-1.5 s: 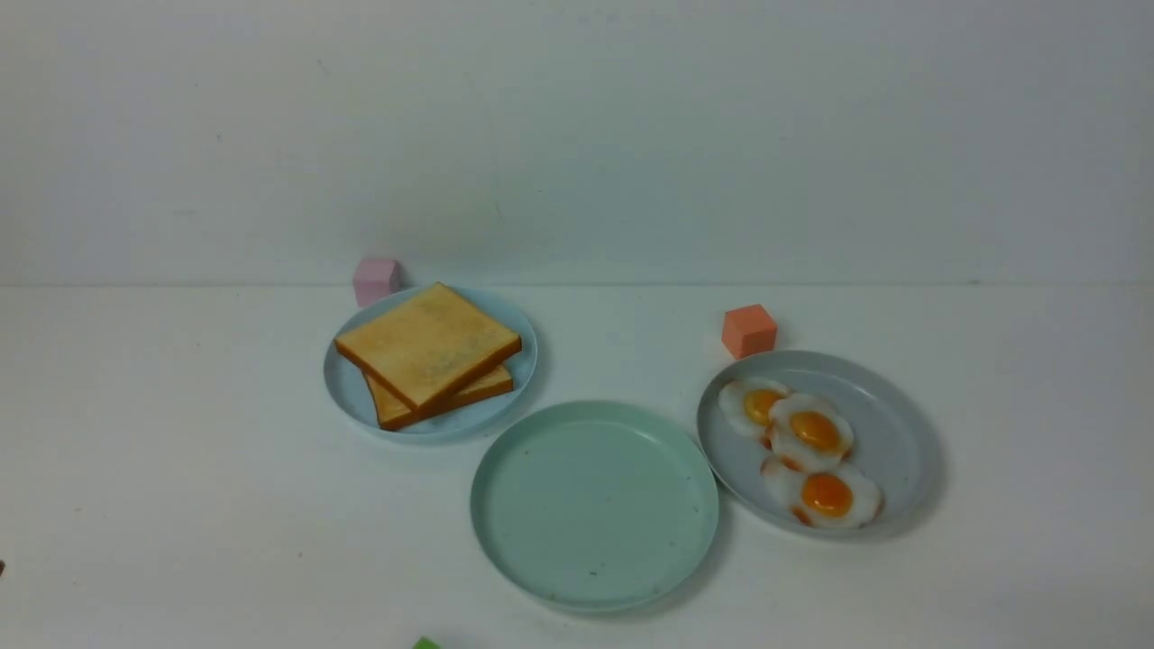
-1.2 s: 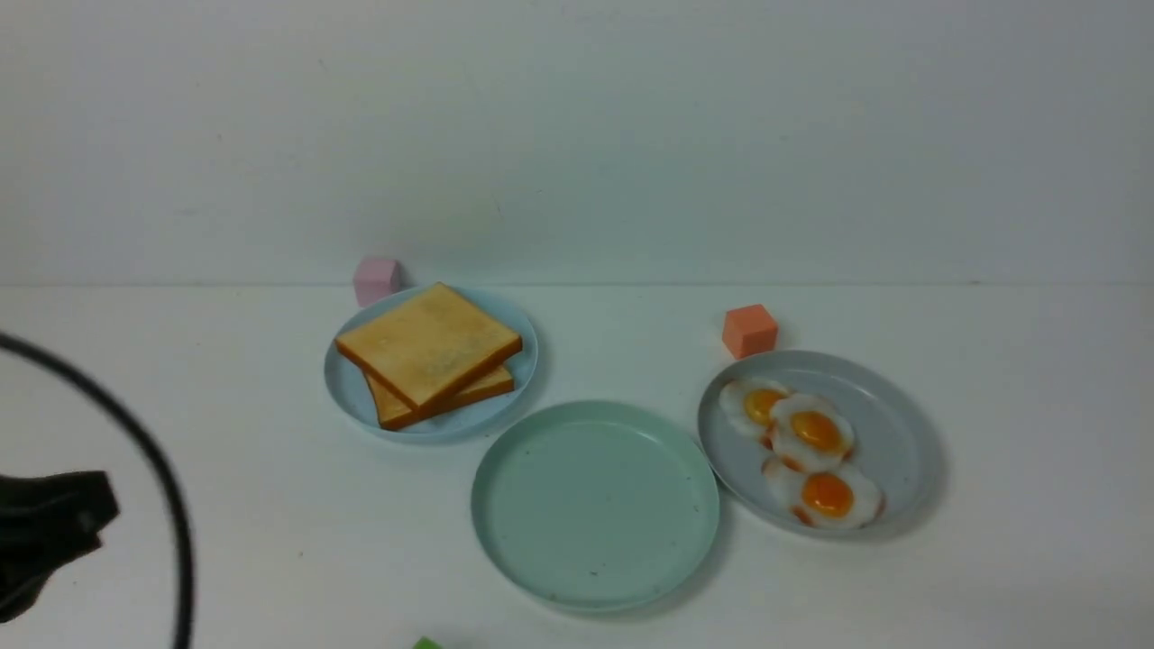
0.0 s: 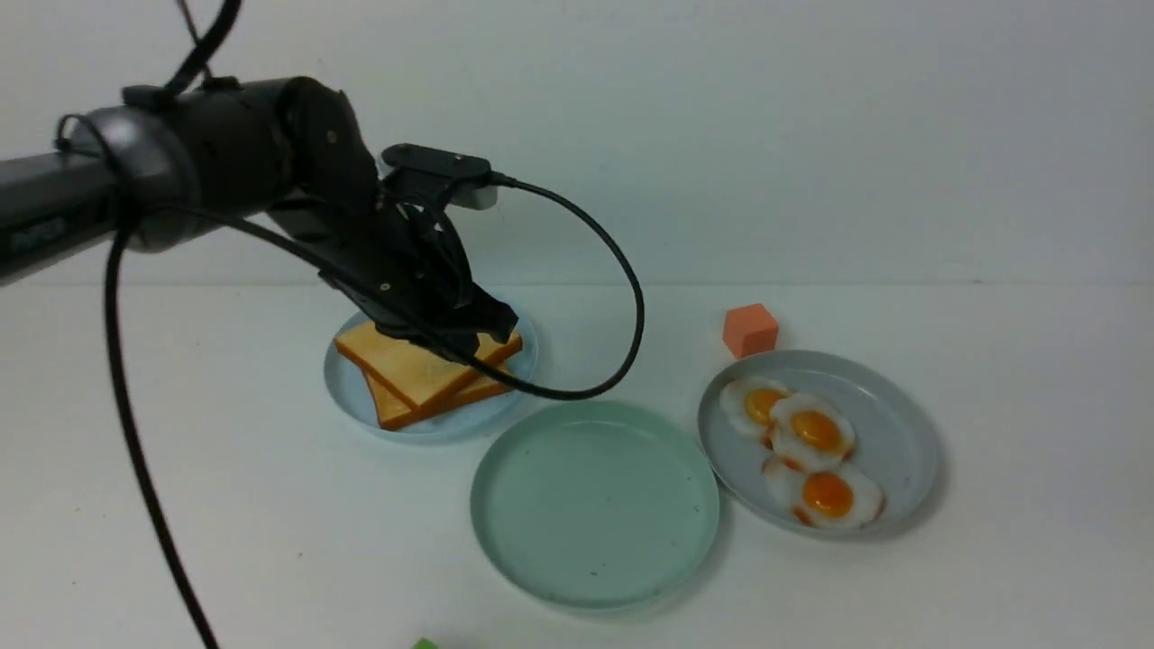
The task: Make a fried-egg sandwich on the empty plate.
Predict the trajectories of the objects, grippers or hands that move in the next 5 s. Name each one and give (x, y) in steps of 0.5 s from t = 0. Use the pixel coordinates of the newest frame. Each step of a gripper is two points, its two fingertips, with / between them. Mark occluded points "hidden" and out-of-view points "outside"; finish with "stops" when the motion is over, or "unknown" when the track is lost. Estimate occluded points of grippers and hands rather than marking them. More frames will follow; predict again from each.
slice of toast: (429, 346) (429, 346) (418, 305) (582, 443) (608, 492) (602, 517) stops
fried egg: (811, 433) (811, 433) (811, 433) (811, 433) (811, 433) (811, 433) (811, 433) (812, 429) (813, 424) (816, 421) (837, 398)
robot's left gripper: (464, 348)/(473, 352) (451, 356)/(488, 382) (458, 343)/(460, 345) (616, 427)/(618, 429) (643, 480)/(654, 494) (624, 446)/(660, 483) (437, 416)/(437, 416) (130, 596)/(130, 596) (140, 598)/(140, 598) (147, 608)/(147, 608) (149, 617)/(149, 617)
robot's right gripper: outside outside outside outside outside outside (954, 474)/(966, 469) (789, 451)/(837, 418) (761, 466)/(818, 420) (781, 449)/(805, 429) (820, 410)/(829, 403)

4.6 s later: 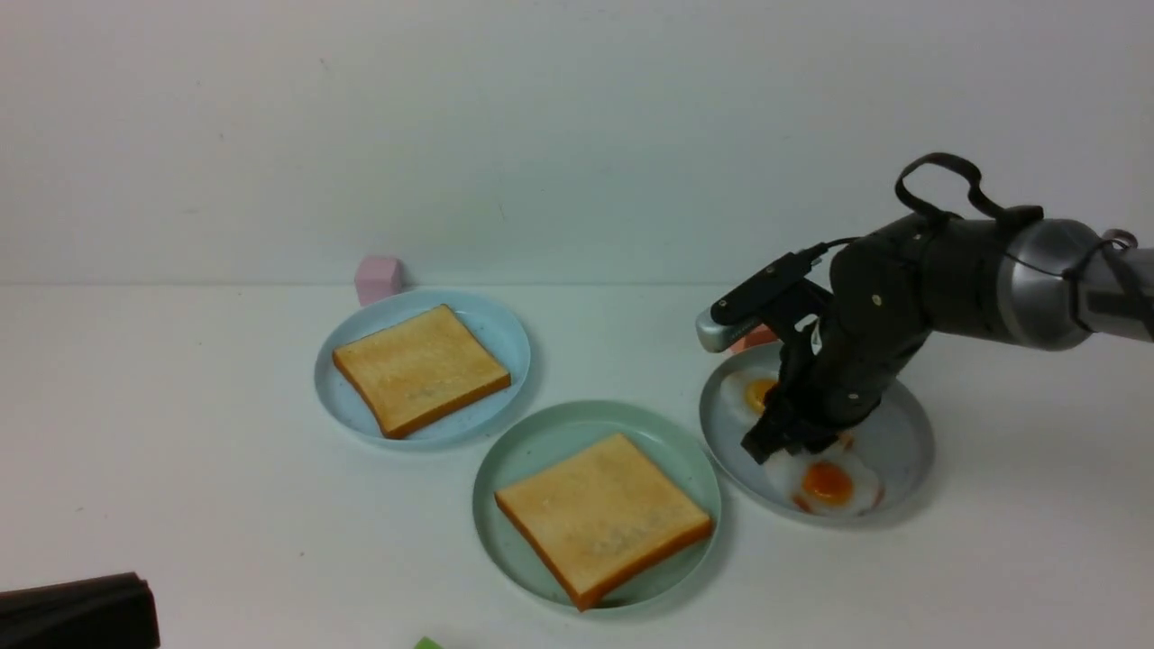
fried egg: (817, 420) (842, 393) (846, 343) hidden hidden hidden (618, 498) stops
robot's left gripper: (147, 608)/(147, 608) (149, 625)/(149, 625) (144, 625)/(144, 625) (144, 623)/(144, 623) (144, 623)/(144, 623) (144, 626)/(144, 626) (302, 638)/(302, 638) (386, 399)/(386, 399) (460, 382)/(461, 382) (432, 370)/(462, 394) (435, 389)/(454, 405)
robot's right gripper: (787, 442)/(807, 424) (835, 399)/(844, 391) (745, 367)/(756, 358) (626, 460)/(636, 450) (613, 480)/(621, 470) (587, 513)/(641, 458) (729, 429)/(782, 388) (1016, 421)/(1017, 420) outside outside outside

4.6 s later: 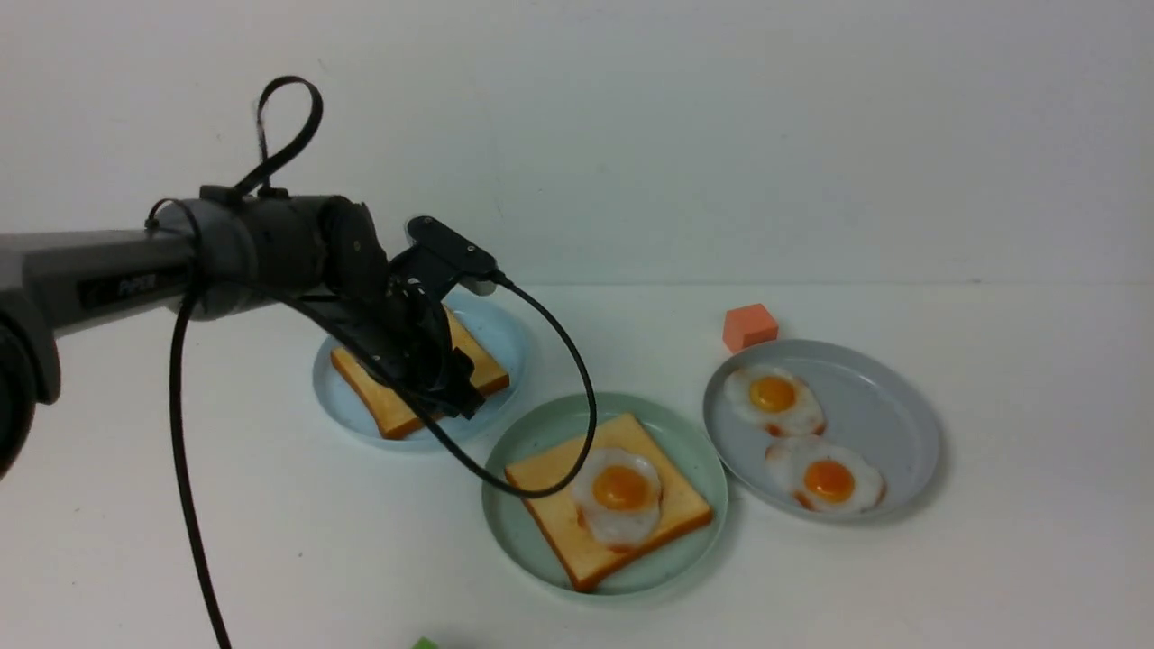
slice of toast: (420, 371) (411, 350) (420, 347) (503, 414) (586, 481) (606, 495) stops
robot's left gripper: (432, 381)/(463, 406) (439, 393)/(449, 402) (438, 297)/(439, 298) (640, 454)/(641, 455) (640, 499)/(642, 501) (641, 505)/(662, 538) (561, 216)/(565, 220) (157, 574)/(157, 574) outside outside outside

